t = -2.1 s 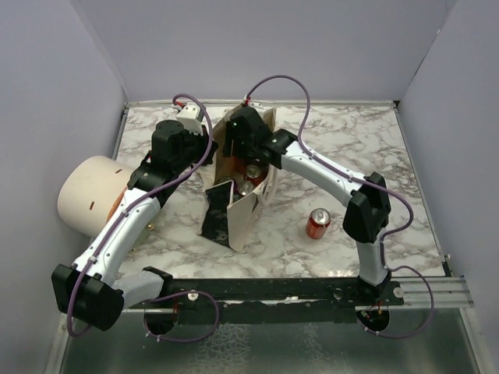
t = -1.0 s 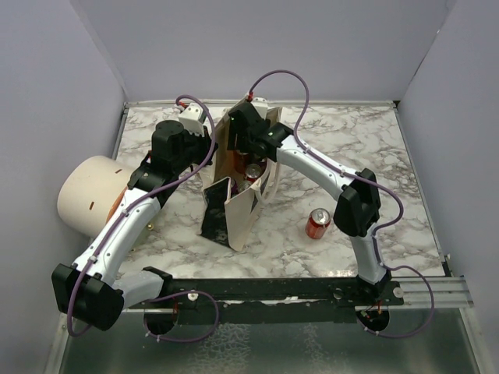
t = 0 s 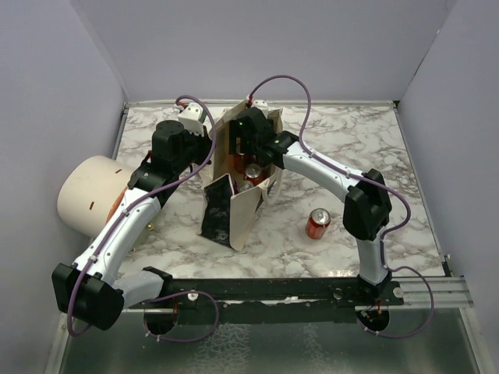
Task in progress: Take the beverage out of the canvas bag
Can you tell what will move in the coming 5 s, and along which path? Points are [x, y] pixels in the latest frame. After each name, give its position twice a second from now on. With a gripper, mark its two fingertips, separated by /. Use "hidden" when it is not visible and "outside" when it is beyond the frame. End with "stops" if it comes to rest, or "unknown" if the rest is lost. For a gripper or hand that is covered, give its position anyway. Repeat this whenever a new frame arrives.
robot's right gripper: [233, 146]/[256, 146] [231, 146]/[249, 142] [227, 152]/[248, 144] [223, 156]/[242, 144] [220, 163]/[238, 153] [233, 162]/[241, 158] [236, 162]/[241, 158] [231, 157]/[248, 146] [229, 157]/[244, 144] [225, 158]/[240, 143] [223, 156]/[240, 140]

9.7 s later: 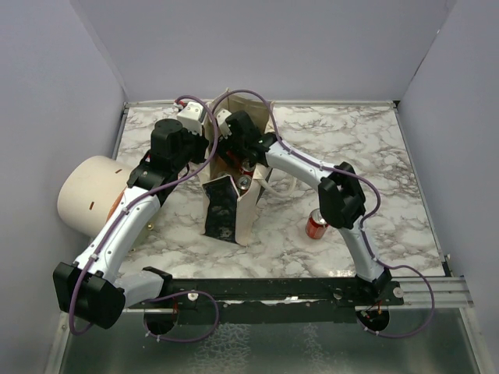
red soda can: [233, 155] [232, 155] [231, 154] [230, 153] [229, 143] [229, 129] [238, 129] [251, 115] [276, 127] [305, 152] [321, 175]
robot's right gripper: [228, 157]/[246, 139] [227, 158]/[243, 141] [229, 153]/[241, 140] [226, 151]/[240, 139] [225, 131]/[240, 118] [224, 123]/[241, 112] [231, 125]/[249, 115] [246, 106]/[266, 96] [290, 107]/[312, 99] [309, 143]/[332, 137] [317, 163]/[338, 160]

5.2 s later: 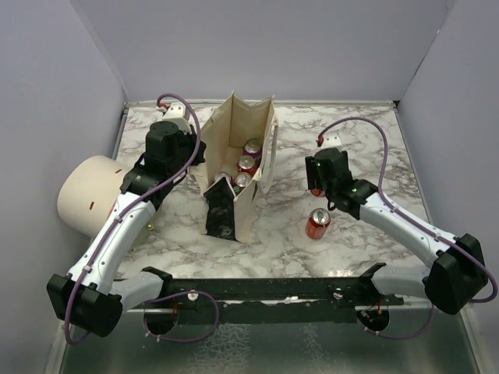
red soda can: [318, 184] [318, 196] stops
robot's left gripper: [204, 144]/[204, 144] [205, 146]/[205, 146] [208, 144]/[208, 144] [207, 144]/[207, 144] [210, 142]/[210, 142] [213, 141]/[214, 141] [218, 141]/[218, 142] stops
robot's right gripper: [315, 174]/[335, 171] [314, 188]/[333, 186] [312, 189]/[334, 188] [303, 166]/[332, 161] [270, 125]/[291, 105] [243, 170]/[247, 149] [259, 172]/[263, 149] [242, 147]/[248, 132] [248, 160]/[250, 148] [253, 162]/[268, 138] [254, 154]/[277, 138]

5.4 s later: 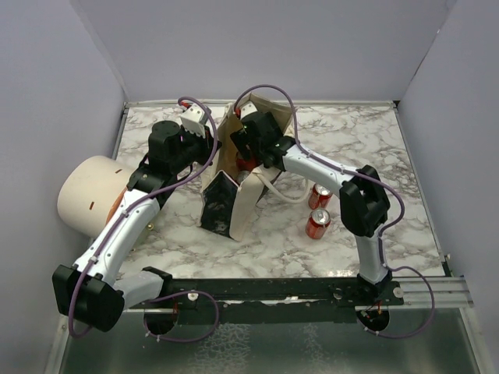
purple soda can: hidden hidden [254, 158] [254, 157] [253, 157] [253, 158] [253, 158] [253, 159] [252, 160] [247, 152] [245, 134]
red soda can: [246, 163] [243, 161] [236, 157] [234, 157] [233, 158] [232, 158] [231, 158] [231, 159] [230, 159] [235, 160] [244, 160]
robot's left gripper: [222, 142]/[222, 142] [221, 142]/[222, 142] [220, 142]/[220, 142] [219, 145]/[219, 145] [219, 145]/[220, 145] [220, 145]/[220, 145] [220, 145]/[221, 145] [220, 145]/[221, 145] [218, 145]/[218, 145] [214, 144]/[214, 144] [212, 144]/[212, 144]
robot's right gripper: [249, 148]/[272, 135] [244, 146]/[264, 137] [248, 140]/[251, 138] [247, 143]/[248, 141] [244, 130]/[248, 127] [246, 152]/[266, 139] [242, 152]/[266, 142] [240, 156]/[263, 147] [244, 156]/[259, 149] [241, 154]/[255, 146] [240, 132]/[254, 122]

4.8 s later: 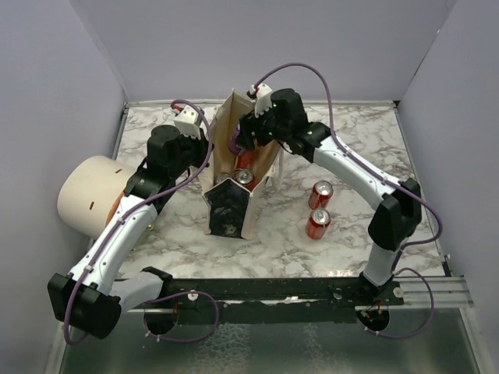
purple soda can: [240, 139] [252, 126] [288, 119] [346, 118] hidden [324, 160] [322, 165] [323, 169] [325, 169] [326, 169] hidden
robot's left gripper: [212, 144]/[212, 144] [211, 144]/[212, 144] [210, 144]/[211, 144] [210, 144]/[211, 144] [211, 144]/[211, 144] [211, 143]/[212, 143] [213, 142]/[213, 143] [214, 142]/[214, 142] [214, 142]/[215, 143] [214, 142]/[215, 142] [216, 133]/[216, 133]
robot's right gripper: [237, 140]/[251, 130] [246, 128]/[261, 119] [290, 108]/[310, 96] [345, 120]/[371, 118] [334, 149]/[354, 148] [321, 156]/[339, 156] [318, 164]/[336, 163] [319, 165]/[337, 165] [314, 155]/[340, 152] [283, 121]/[304, 100] [235, 187]/[237, 158]

